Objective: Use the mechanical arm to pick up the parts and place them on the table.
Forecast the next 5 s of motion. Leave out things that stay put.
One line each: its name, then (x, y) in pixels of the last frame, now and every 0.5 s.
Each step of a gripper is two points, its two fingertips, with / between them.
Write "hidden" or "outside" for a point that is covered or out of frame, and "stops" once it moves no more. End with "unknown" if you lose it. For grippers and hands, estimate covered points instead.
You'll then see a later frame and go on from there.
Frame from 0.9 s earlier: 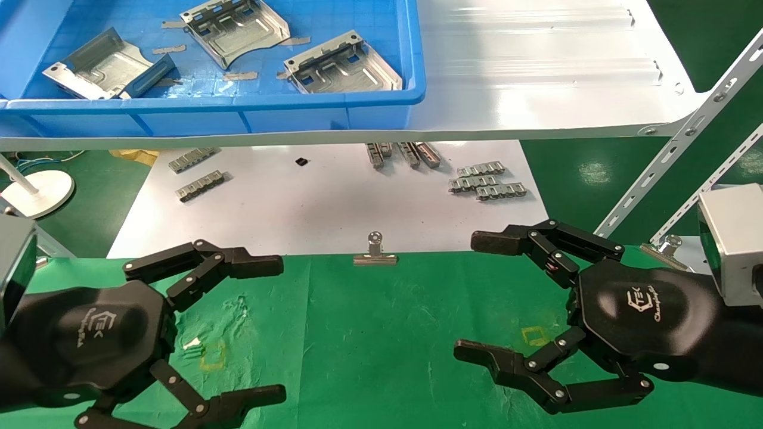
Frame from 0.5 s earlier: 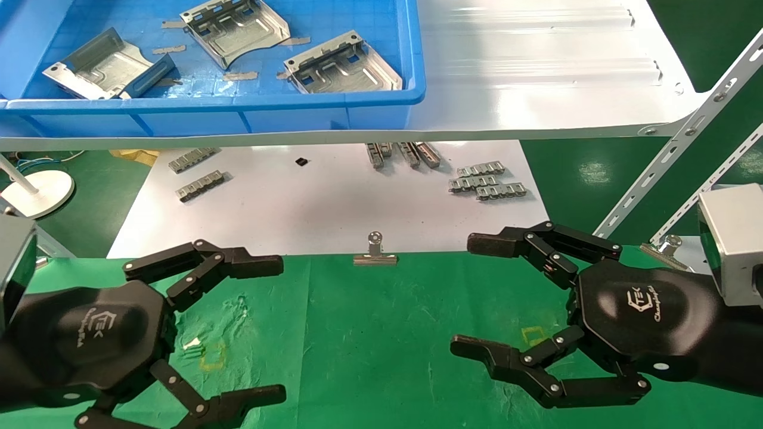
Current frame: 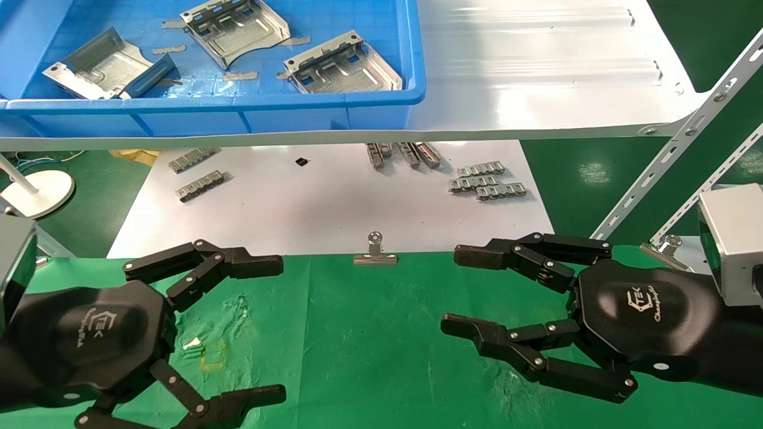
stamped metal bracket: (236, 29) (236, 29) (236, 29) (236, 29) (236, 29) (236, 29) (239, 25) (248, 4) (257, 18) (212, 81) (185, 223)
robot's left gripper: (282, 377)/(279, 271) (282, 377)/(279, 271) (270, 285)/(259, 188) outside outside (228, 14)/outside (215, 6)/outside outside outside (188, 31)/(184, 18) (171, 235)/(171, 224)
robot's right gripper: (452, 326)/(459, 249) (445, 300)/(448, 269) (445, 287)/(445, 280) (445, 286)/(445, 281) (445, 286)/(445, 281) (444, 292)/(446, 275) (448, 314)/(454, 258) (458, 337)/(466, 242) (463, 346)/(471, 238) stops

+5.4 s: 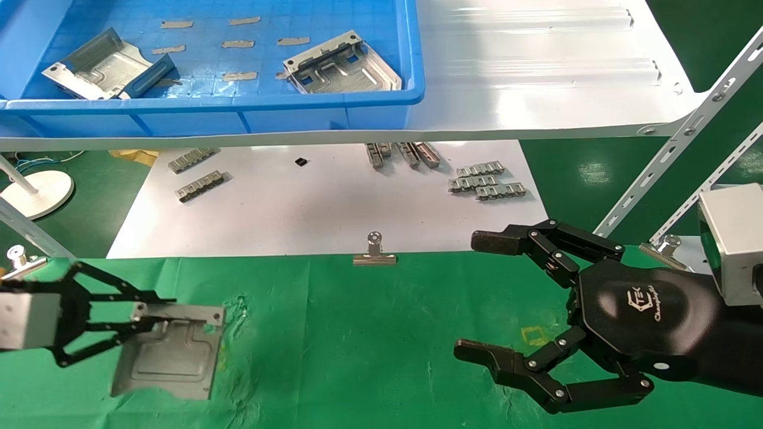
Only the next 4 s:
stamped metal bracket: (170, 350) (191, 338) (197, 344) stops
robot's left gripper: (170, 292)/(170, 283) (182, 302)/(182, 293) (195, 308)/(194, 288) (208, 297)/(199, 253) (216, 306)/(204, 246) (239, 310)/(228, 243) (258, 322)/(249, 245) (273, 349)/(268, 257) (283, 385)/(281, 275)

